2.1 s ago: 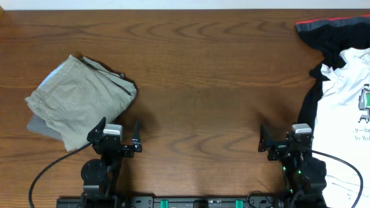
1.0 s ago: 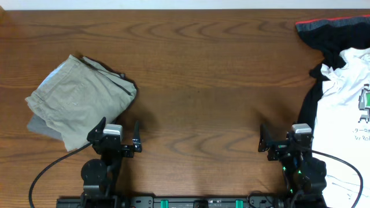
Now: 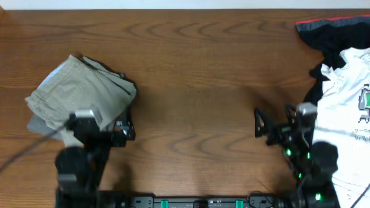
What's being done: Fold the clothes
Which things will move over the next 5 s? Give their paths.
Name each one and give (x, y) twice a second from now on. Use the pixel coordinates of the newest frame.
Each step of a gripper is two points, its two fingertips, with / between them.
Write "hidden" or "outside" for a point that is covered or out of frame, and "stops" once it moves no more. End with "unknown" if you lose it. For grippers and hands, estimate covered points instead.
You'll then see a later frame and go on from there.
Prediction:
white T-shirt with robot print: (354, 130) (354, 130) (354, 130) (354, 130) (353, 128) (342, 120) (317, 104) (277, 102) (242, 103) stops
robot's left gripper: (95, 103)/(128, 102) (108, 77)/(140, 74) (114, 82)/(144, 80) (115, 83)/(144, 80) (115, 84)/(144, 82) (115, 84)/(144, 82) (115, 89)/(145, 85) (109, 89)/(139, 85) (107, 89)/(138, 85) (114, 90)/(143, 86) (120, 92)/(147, 87)
robot's right gripper: (255, 105)/(281, 101) (260, 68)/(289, 71) (306, 55)/(330, 65) (328, 65)/(348, 78) (331, 76)/(332, 77) (335, 44)/(336, 44) (257, 37)/(257, 37) (175, 67)/(179, 65) (209, 57)/(217, 55) (298, 64)/(298, 64) (323, 86)/(323, 86)

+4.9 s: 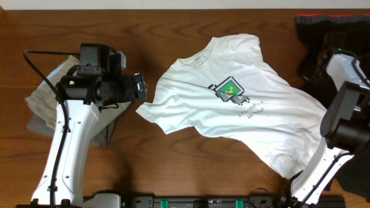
white T-shirt with robot print: (242, 103) (243, 102) (243, 102) (244, 102) (245, 102) (245, 102) (242, 104) (228, 118) (228, 119) (220, 112) (205, 99)
robot's left gripper: (119, 92)/(146, 87) (123, 91)/(150, 88) (140, 99)/(161, 99) (155, 119)/(170, 121) (164, 127)/(178, 134) (168, 129)/(176, 135) (168, 138)/(168, 138) (146, 161)/(147, 161) (141, 162)/(151, 162) (140, 162)/(155, 163) (143, 159)/(158, 159)
robot's right gripper: (312, 82)/(312, 82) (347, 93)/(350, 95) (337, 34)/(345, 39) (297, 37)/(306, 41) (294, 44)/(303, 48) (294, 44)/(303, 48) (293, 47)/(303, 52) (265, 53)/(270, 53) (207, 82)/(207, 82) (189, 68)/(189, 68) (166, 60)/(170, 59)

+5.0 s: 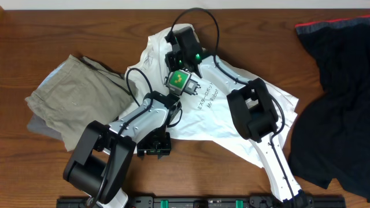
white T-shirt with robot print: (205, 99) (205, 99) (205, 99) (205, 99) (205, 99) (212, 96) (214, 91) stops
robot's left gripper: (143, 159)/(158, 159) (148, 144)/(163, 145) (148, 116)/(177, 118) (147, 114)/(176, 117) (147, 114)/(176, 117) (150, 110)/(179, 112) (153, 105)/(182, 107) (154, 103)/(183, 105) (155, 101)/(184, 103) (153, 101)/(181, 105) (147, 112)/(175, 116)
robot's right gripper: (166, 60)/(170, 59) (235, 36)/(247, 37) (297, 70)/(309, 78) (288, 97)/(297, 105) (290, 100)/(291, 102) (309, 72)/(309, 72) (306, 42)/(306, 42) (323, 87)/(326, 91) (334, 119)/(334, 119) (360, 98)/(365, 107) (294, 95)/(307, 104)

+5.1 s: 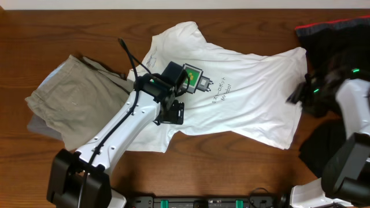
white T-shirt with robot print: (214, 90) (214, 90) (214, 90) (215, 89) (218, 87) (219, 86) (219, 88) (220, 91) (220, 92) (220, 94) (221, 96)
robot's left gripper: (146, 115)/(174, 118) (151, 140)/(178, 144) (161, 148)/(172, 152) (154, 143)/(154, 144) (145, 109)/(146, 109) (145, 107)/(145, 108) (144, 108)/(145, 108) (143, 120)/(144, 120) (154, 127)/(155, 127) (160, 139)/(161, 139) (161, 138)/(161, 138)
robot's right gripper: (286, 102)/(300, 111) (265, 121)/(278, 127) (263, 119)/(276, 125) (259, 119)/(271, 125) (254, 126)/(264, 130) (253, 141)/(265, 147) (260, 146)/(273, 153) (282, 153)/(284, 154) (286, 150)/(287, 151) (292, 140)/(299, 148) (294, 144)/(296, 147)

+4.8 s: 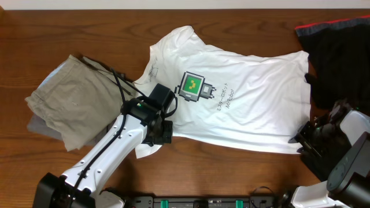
robot's right gripper: (291, 142)/(298, 150) (289, 138)/(289, 138) (296, 136)/(304, 144) (294, 148)/(301, 157) (296, 150)/(296, 150) (305, 140)/(305, 140) (306, 142)/(306, 142) (298, 142)/(300, 145) (290, 144)/(297, 153) (291, 154)/(298, 164) (293, 160)/(293, 160)

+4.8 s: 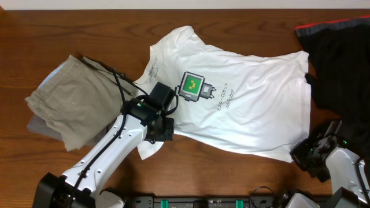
white T-shirt with robot print: (222, 96) (222, 95) (221, 95) (220, 96) (220, 97) (219, 100) (217, 111) stops
robot's left gripper: (162, 134)/(163, 134) (160, 138)/(161, 138) (160, 144)/(161, 145) (143, 143)/(161, 144) (133, 129)/(148, 126) (142, 139)/(142, 139) (136, 153)/(137, 153) (129, 154)/(143, 151) (133, 165)/(148, 160) (139, 166)/(152, 160) (147, 164)/(147, 164)
robot's right gripper: (294, 159)/(294, 160) (312, 140)/(312, 140) (318, 137)/(318, 137) stops

